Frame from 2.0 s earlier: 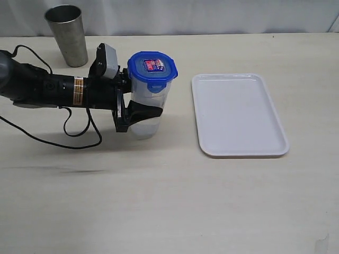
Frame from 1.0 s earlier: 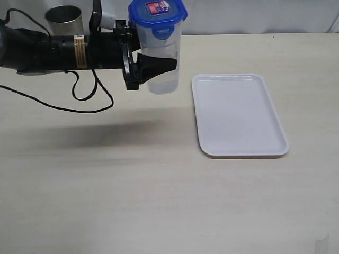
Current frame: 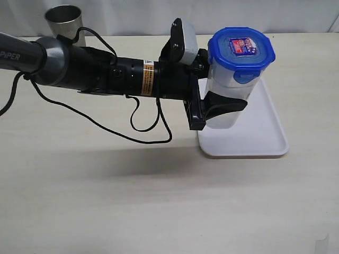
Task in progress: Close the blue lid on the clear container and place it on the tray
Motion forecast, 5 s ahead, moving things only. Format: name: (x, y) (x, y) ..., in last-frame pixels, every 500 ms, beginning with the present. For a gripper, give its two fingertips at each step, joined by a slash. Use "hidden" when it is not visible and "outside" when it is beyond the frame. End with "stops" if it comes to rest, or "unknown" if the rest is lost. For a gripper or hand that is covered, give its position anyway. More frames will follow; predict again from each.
clear container with blue lid: (235, 77) (240, 81) (251, 88) (252, 89) (251, 88) (247, 82) (243, 76) (237, 71) (222, 66) (211, 62) (249, 61)
robot's left gripper: (238, 73)/(247, 105) (244, 78)/(252, 110) (254, 85)/(262, 119) (255, 86)/(263, 119) (255, 86)/(263, 119) (255, 86)/(263, 119) (254, 83)/(263, 116) (232, 67)/(241, 99) (219, 50)/(215, 84) (224, 54)/(202, 78) (241, 52)/(231, 85)

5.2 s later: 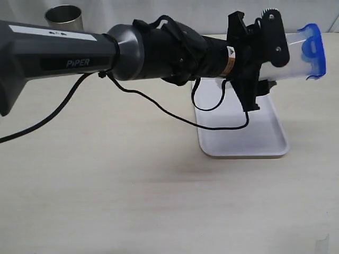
clear container with blue lid: (274, 59) (280, 75) (263, 86) (256, 90) stops
robot's left gripper: (267, 48)/(274, 84) (277, 72)/(291, 99) (259, 80)/(274, 102) (256, 84)/(271, 106) (247, 84)/(267, 112) (232, 98)/(243, 128) (218, 90)/(228, 118) (210, 78)/(210, 80) (159, 53)/(159, 53) (104, 9)/(104, 9) outside

